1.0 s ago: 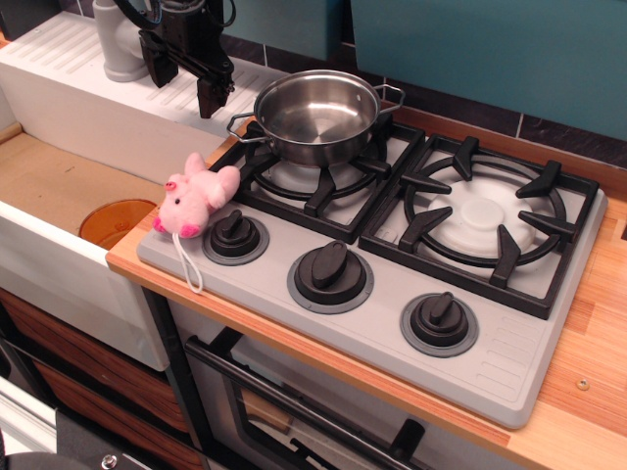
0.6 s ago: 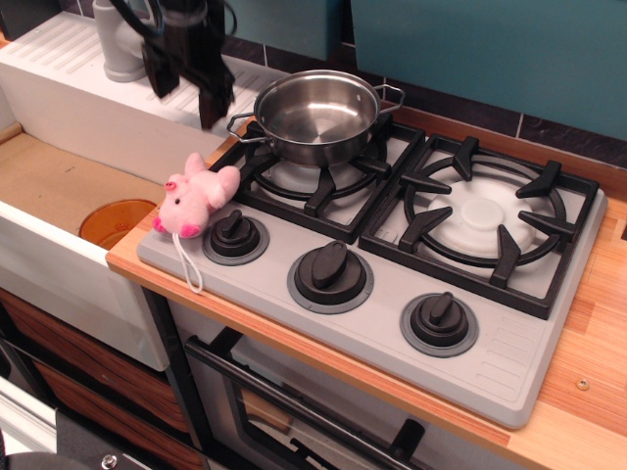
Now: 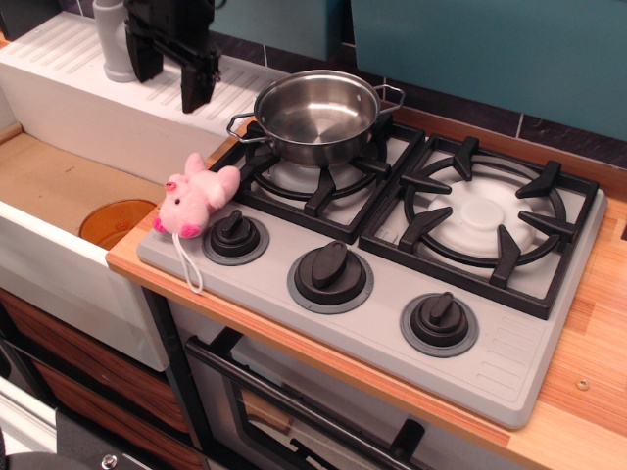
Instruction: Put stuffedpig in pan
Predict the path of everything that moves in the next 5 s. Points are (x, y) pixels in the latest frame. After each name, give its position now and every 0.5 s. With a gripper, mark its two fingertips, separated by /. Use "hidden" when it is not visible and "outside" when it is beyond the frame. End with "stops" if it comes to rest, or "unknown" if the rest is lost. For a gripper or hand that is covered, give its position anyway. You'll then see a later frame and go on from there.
pink stuffed pig: (196, 198) (196, 198) (196, 198) (196, 198) (196, 198) (194, 200) (184, 211) (184, 205) (176, 193) (184, 113) (202, 90)
black robot gripper: (145, 80)/(190, 111) (137, 68)/(186, 98) (143, 98)/(194, 125) (149, 128)/(203, 153) (155, 159)/(212, 180) (163, 163)/(218, 185) (162, 188)/(215, 210) (175, 194)/(205, 205) (171, 182)/(199, 191) (176, 109)/(210, 119) (186, 90)/(222, 98)

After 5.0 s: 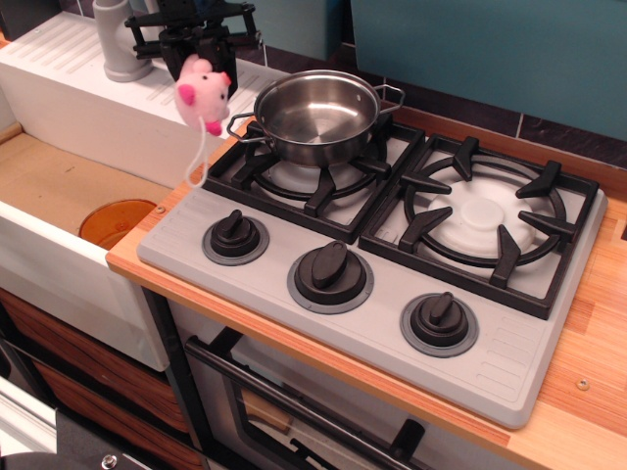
pink stuffed pig: (202, 90) (228, 79) (256, 73) (272, 93) (277, 98) (293, 93) (297, 101) (302, 120) (312, 125) stops
black robot gripper: (186, 90)/(222, 98) (208, 85)/(243, 84) (233, 86)/(265, 80) (244, 103)/(277, 94) (247, 107)/(280, 96) (257, 104)/(293, 91) (249, 109)/(302, 92) (234, 118)/(307, 96) (220, 107)/(296, 93) (218, 100)/(295, 87) (217, 93)/(294, 80)

